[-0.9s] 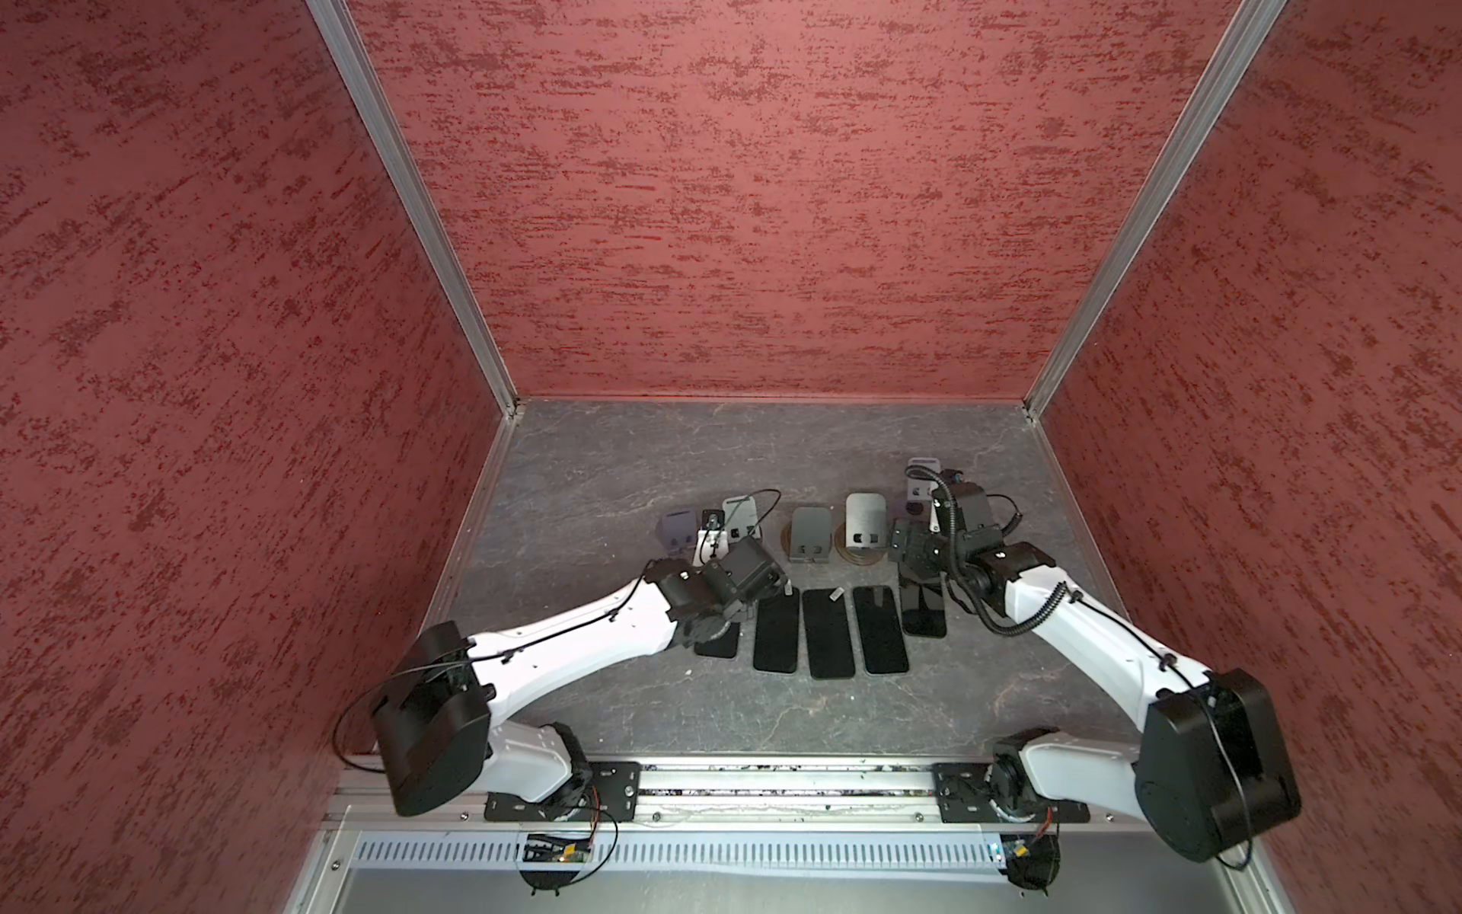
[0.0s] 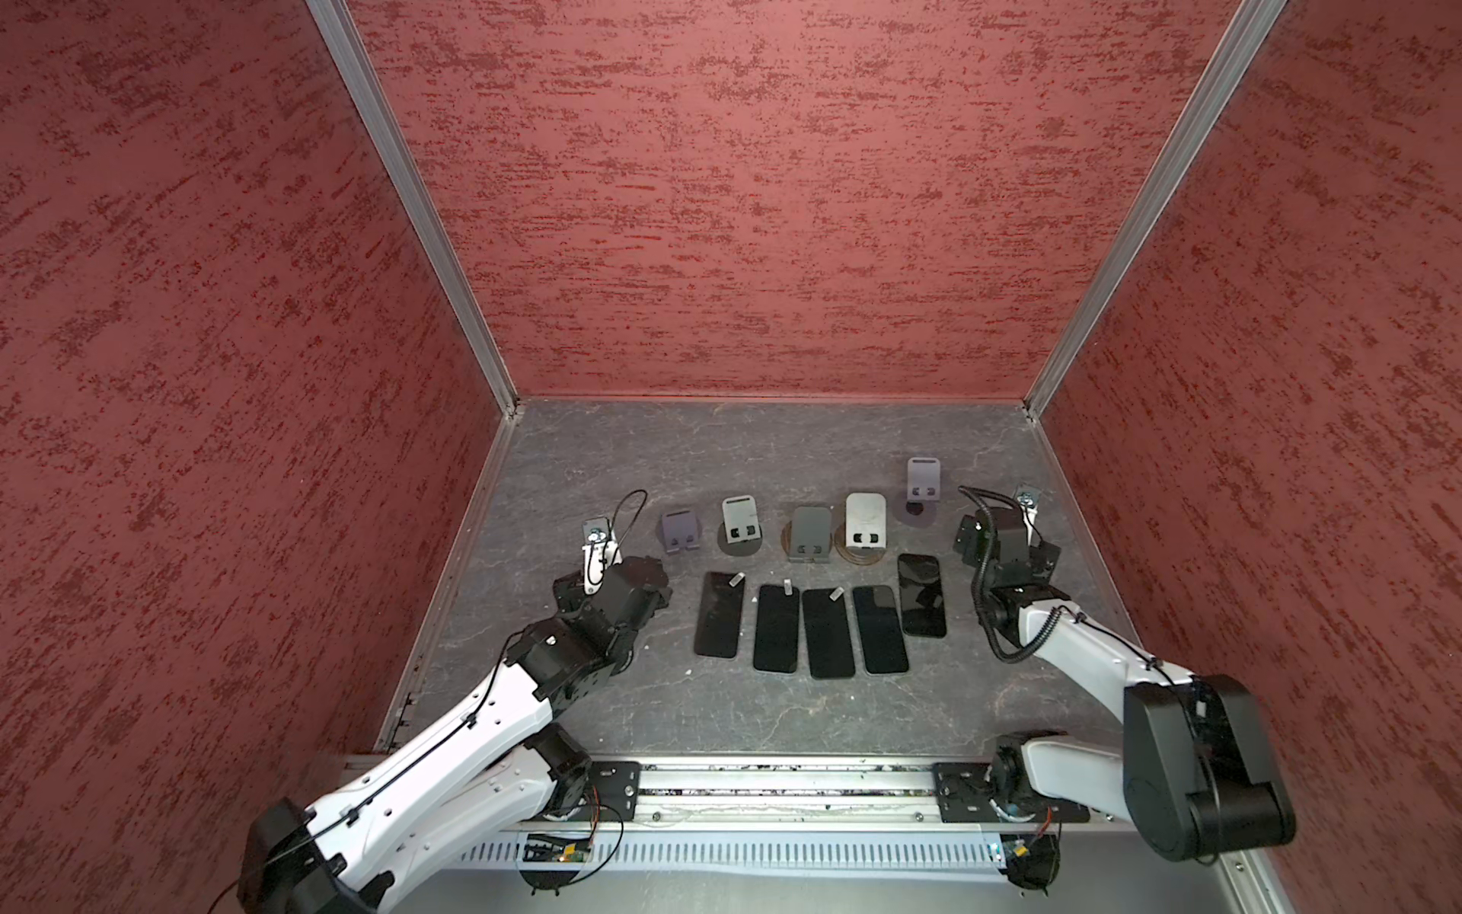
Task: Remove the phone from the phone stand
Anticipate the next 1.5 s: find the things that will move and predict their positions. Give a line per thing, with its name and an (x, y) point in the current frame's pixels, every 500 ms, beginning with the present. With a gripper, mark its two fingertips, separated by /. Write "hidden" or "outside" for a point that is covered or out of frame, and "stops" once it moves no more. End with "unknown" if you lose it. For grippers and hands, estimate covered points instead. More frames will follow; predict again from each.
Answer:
robot's left gripper: (584, 572)/(648, 562) (552, 567)/(618, 553) (534, 554)/(594, 537) (557, 520)/(614, 511)
robot's right gripper: (980, 522)/(1038, 543) (978, 507)/(1034, 527) (957, 510)/(1012, 521) (957, 509)/(1013, 519)

